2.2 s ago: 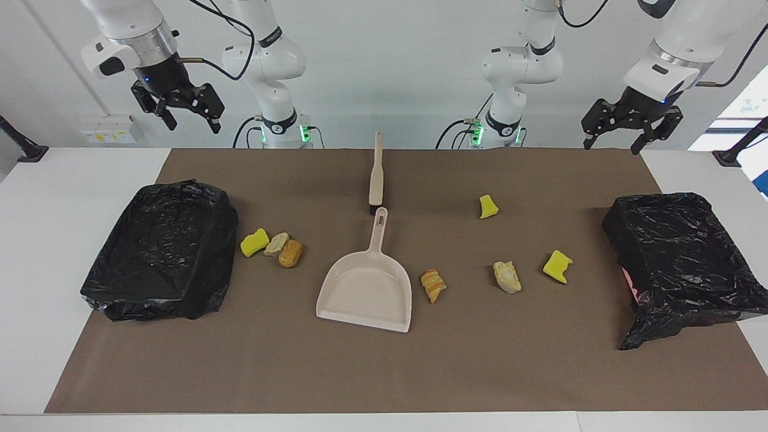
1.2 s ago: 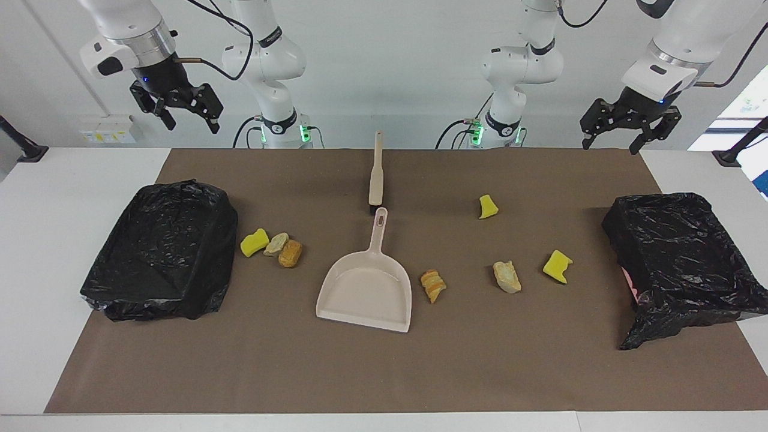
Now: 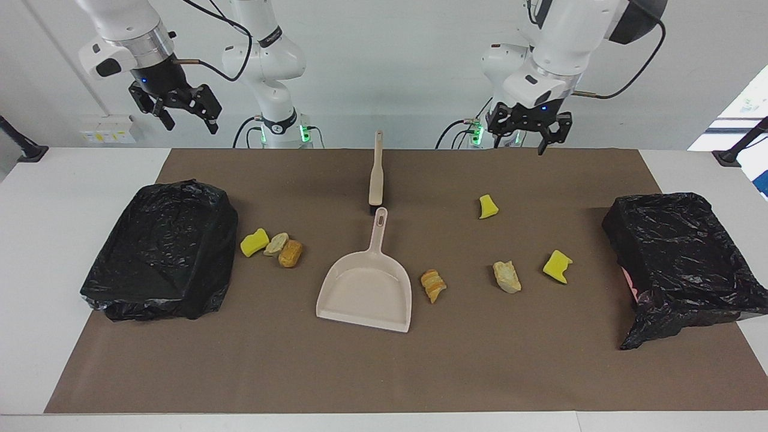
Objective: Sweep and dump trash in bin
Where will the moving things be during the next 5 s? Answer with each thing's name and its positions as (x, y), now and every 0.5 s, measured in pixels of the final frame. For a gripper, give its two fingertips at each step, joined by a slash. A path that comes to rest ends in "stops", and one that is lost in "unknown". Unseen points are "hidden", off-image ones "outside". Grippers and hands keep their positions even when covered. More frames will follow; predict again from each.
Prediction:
beige dustpan: (366, 283) (366, 283) (366, 283) (366, 283) (366, 283) (366, 283) (367, 283) (367, 282) (369, 273) (374, 260) (376, 253)
beige hand brush: (377, 175) (377, 175) (377, 175) (377, 175) (377, 175) (377, 175) (382, 174) (399, 172) (470, 198) (547, 231) (558, 250)
robot's left gripper: (479, 145)/(518, 151) (421, 141)/(455, 145) (386, 140)/(417, 145) (370, 145)/(398, 150) (368, 150)/(395, 153) (371, 151)/(389, 154) (377, 151)/(384, 152) (403, 144)/(411, 144) (461, 169)/(469, 167) (521, 201)/(530, 198) (542, 220)/(550, 216)
robot's right gripper: (174, 127)/(214, 131) (180, 137)/(220, 141) (227, 184)/(266, 187) (294, 217)/(329, 222) (336, 222)/(369, 227) (353, 224)/(385, 229) (357, 224)/(388, 228) (370, 225)/(381, 227) (370, 221)/(381, 220) (334, 212)/(344, 205) (314, 220)/(321, 211)

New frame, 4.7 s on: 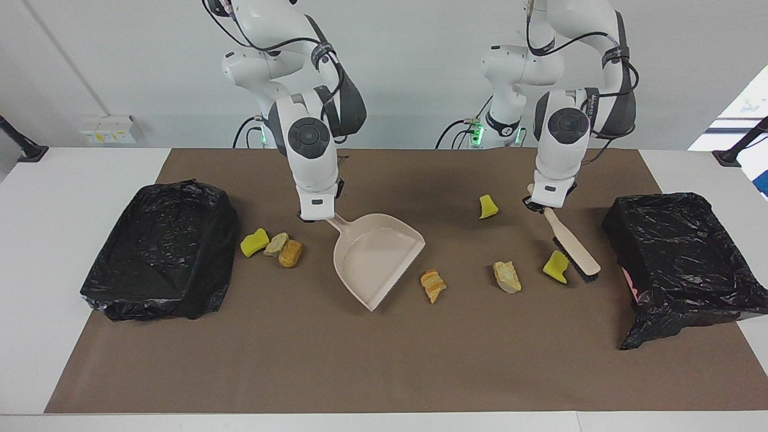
beige dustpan: (373, 254) (379, 252) (382, 251) (384, 251) (385, 251) (386, 251) (392, 245) (394, 239) (395, 234) (392, 231) (389, 228)
beige hand brush: (570, 242) (550, 255) (510, 255) (447, 241) (412, 229) (434, 213) (471, 190) (482, 186) (482, 190) (467, 206) (434, 205)
yellow sponge chunk: (557, 266) (540, 272) (501, 268) (434, 255) (397, 244) (402, 244) (410, 239) (411, 230) (412, 224) (409, 223) (406, 220)
small yellow sponge wedge: (487, 206) (487, 206) (487, 206) (487, 206) (487, 206) (487, 206) (487, 206) (487, 206) (482, 212) (462, 228) (427, 231)
orange striped croissant piece: (433, 284) (433, 284) (423, 282) (399, 276) (386, 272) (386, 271) (395, 265) (400, 257) (403, 251) (400, 248) (397, 245)
pale bread chunk: (506, 276) (506, 276) (476, 270) (409, 258) (373, 250) (375, 248) (384, 244) (386, 239) (388, 236) (385, 233) (382, 229)
robot's left gripper: (539, 211)/(547, 207) (537, 227)/(545, 223) (493, 226)/(502, 225) (435, 213)/(444, 214) (410, 194)/(418, 196) (424, 180)/(433, 180) (447, 161)/(455, 158) (464, 151)/(470, 146) (455, 169)/(461, 165) (446, 182)/(453, 179) (422, 177)/(429, 177)
robot's right gripper: (322, 216)/(331, 208) (319, 225)/(325, 215) (323, 236)/(327, 226) (329, 235)/(333, 225) (330, 235)/(334, 225) (330, 235)/(334, 225) (336, 233)/(340, 223) (340, 234)/(342, 224) (340, 233)/(341, 223) (339, 231)/(340, 221) (336, 223)/(337, 213)

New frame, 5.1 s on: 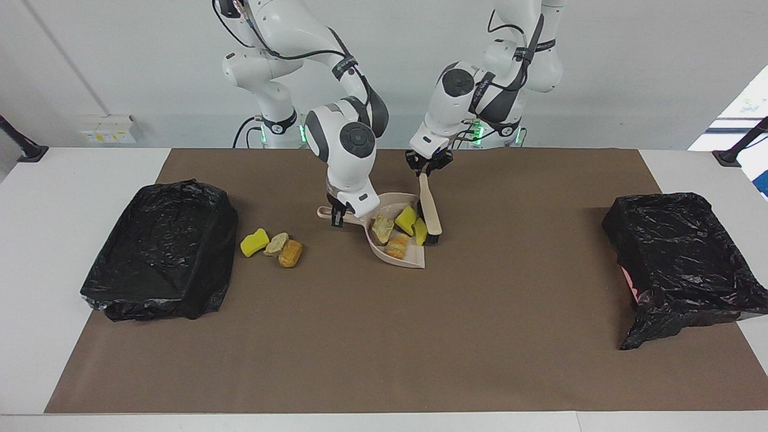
beige dustpan: (389, 228) (388, 229) (379, 235) (362, 245) (325, 248) (267, 245) (175, 221) (125, 220) (118, 222) (112, 221) (101, 215)
beige hand brush: (427, 204) (422, 202) (427, 201) (436, 197) (425, 182) (408, 169) stops
yellow sponge chunk: (406, 220) (400, 217) (391, 221) (376, 231) (343, 233) (289, 227) (197, 205) (148, 207) (158, 205) (174, 206) (182, 208)
small yellow sponge wedge: (420, 230) (412, 230) (403, 234) (391, 244) (356, 248) (297, 247) (202, 225) (157, 224) (170, 228) (182, 228) (185, 228)
orange striped croissant piece: (396, 245) (394, 247) (382, 254) (360, 264) (319, 269) (256, 265) (162, 242) (116, 240) (133, 237) (155, 239) (162, 241)
pale bread chunk: (382, 228) (378, 229) (368, 233) (348, 241) (312, 241) (253, 236) (162, 213) (110, 213) (124, 214) (143, 214) (153, 213)
robot's left gripper: (418, 175)/(426, 175) (405, 172)/(412, 172) (422, 174)/(430, 174) (427, 167)/(436, 166) (408, 148)/(416, 147) (396, 142)/(404, 141) (400, 146)/(408, 145) (396, 147)/(416, 146) (409, 165)/(440, 166) (465, 174)/(502, 176) (533, 163)/(575, 165)
robot's right gripper: (336, 223)/(337, 213) (336, 223)/(337, 213) (327, 223)/(330, 213) (309, 225)/(314, 215) (263, 224)/(271, 214) (186, 209)/(197, 199) (107, 187)/(118, 178) (42, 189)/(54, 180) (31, 202)/(39, 192) (26, 210)/(30, 198) (16, 210)/(17, 197)

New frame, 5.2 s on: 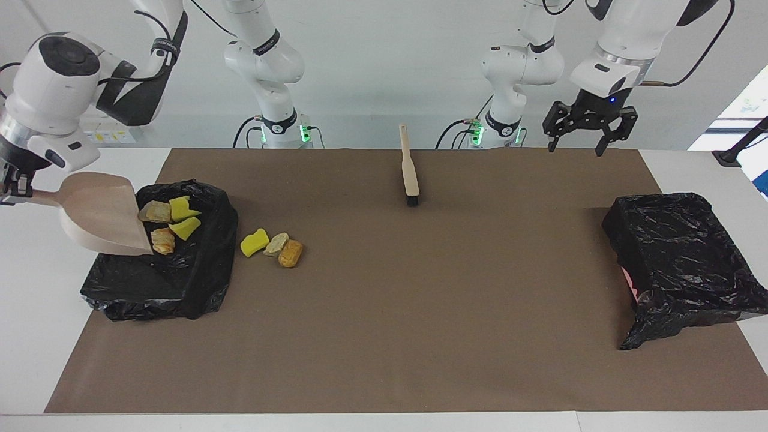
beige dustpan: (96, 212) (102, 175) (127, 173) (301, 215) (369, 252) (391, 279) (424, 308) (418, 310) stops
pale bread chunk: (155, 212) (144, 225) stops
robot's left gripper: (555, 149)/(599, 152) (573, 150)/(619, 153) (575, 145)/(620, 149) (574, 143)/(619, 148) (571, 143)/(616, 147) (573, 143)/(618, 147) (575, 143)/(620, 147) (576, 143)/(621, 147) (577, 146)/(622, 150) (544, 193)/(588, 199) (471, 235)/(511, 240)
robot's right gripper: (7, 201)/(6, 188) (2, 153)/(3, 140) (107, 156)/(113, 145) (236, 174)/(245, 165) (332, 206)/(343, 200) (394, 234)/(406, 232) (409, 247)/(421, 246) (406, 249)/(424, 248) (396, 221)/(431, 217) (391, 162)/(424, 157) (392, 139)/(422, 133)

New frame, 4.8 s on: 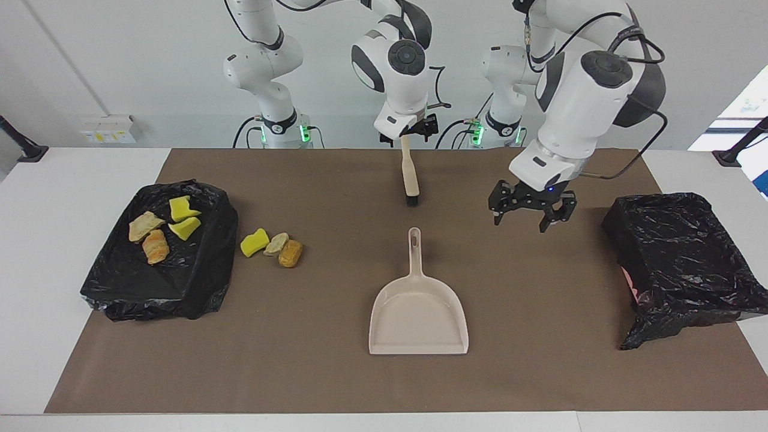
beige dustpan: (418, 310) (418, 310) (417, 310) (417, 310) (421, 307) (425, 301) (418, 290) (414, 272) (411, 259) (408, 250) (406, 247)
beige hand brush: (409, 168) (409, 168) (409, 168) (409, 168) (409, 168) (409, 168) (392, 167) (340, 173) (287, 195) (253, 215) (273, 227)
yellow sponge chunk: (254, 242) (254, 242) (254, 242) (254, 242) (254, 242) (254, 242) (254, 242) (254, 242) (254, 242) (255, 242) (277, 242)
small pale bread piece: (276, 244) (276, 244) (276, 244) (276, 244) (276, 244) (276, 244) (276, 244) (276, 244) (276, 244) (276, 244) (296, 242)
brown bread roll: (290, 253) (290, 253) (290, 253) (290, 253) (290, 253) (290, 253) (290, 253) (290, 253) (290, 253) (290, 253) (307, 255)
robot's left gripper: (499, 222)/(541, 228) (432, 247)/(469, 252) (403, 255)/(437, 258) (402, 261)/(431, 264) (414, 264)/(425, 264) (434, 250)/(445, 253) (449, 248)/(458, 256) (454, 244)/(459, 254) (450, 230)/(453, 240) stops
robot's right gripper: (393, 144)/(424, 139) (385, 133)/(413, 128) (392, 139)/(420, 134) (394, 146)/(419, 143) (403, 147)/(410, 146) (404, 147)/(411, 146) (393, 142)/(401, 141) (336, 143)/(345, 144) (262, 168)/(272, 169) (239, 191)/(248, 191) (267, 196)/(275, 196)

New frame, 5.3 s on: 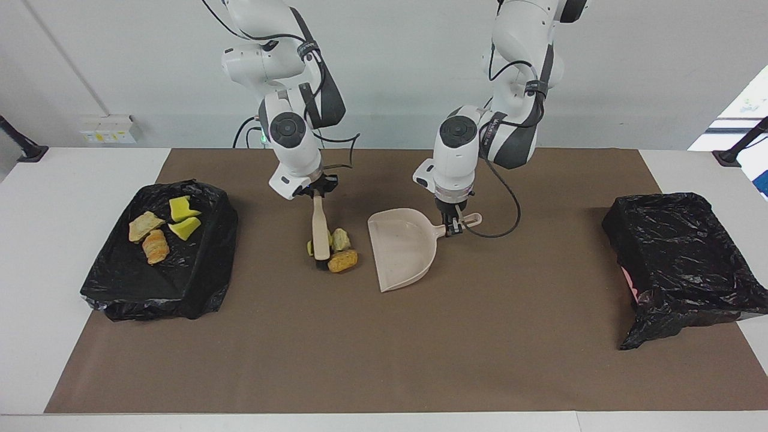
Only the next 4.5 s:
beige dustpan: (406, 246) (406, 246) (406, 246) (406, 246) (407, 246) (416, 247) (429, 250) (476, 248) (565, 239) (653, 229)
beige hand brush: (320, 229) (352, 225) (340, 235) (341, 246) (377, 243) (377, 228) (361, 204) (381, 176) stops
yellow sponge chunk: (320, 245) (357, 248) (364, 253) (373, 248) (395, 239) (399, 235) (405, 237) (450, 233) (536, 222) (621, 212)
small pale bread piece: (340, 240) (378, 242) (389, 242) (397, 240) (411, 238) (414, 238) (421, 242) (467, 240) (555, 230) (643, 219)
brown bread roll: (343, 260) (371, 268) (376, 271) (385, 270) (403, 265) (420, 265) (435, 269) (484, 268) (578, 258) (672, 247)
robot's left gripper: (446, 227)/(449, 236) (447, 226)/(449, 235) (447, 227)/(449, 235) (447, 226)/(450, 235) (448, 227)/(451, 236) (455, 229)/(458, 238) (472, 233)/(476, 243) (515, 232)/(520, 242) (609, 222)/(617, 232) (700, 203)/(710, 212)
robot's right gripper: (312, 196)/(320, 195) (360, 192)/(368, 190) (325, 194)/(334, 192) (326, 220)/(334, 218) (366, 208)/(375, 206) (371, 201)/(379, 199) (350, 166)/(359, 165) (379, 139)/(387, 139) (384, 146)/(392, 145) (381, 152)/(388, 152)

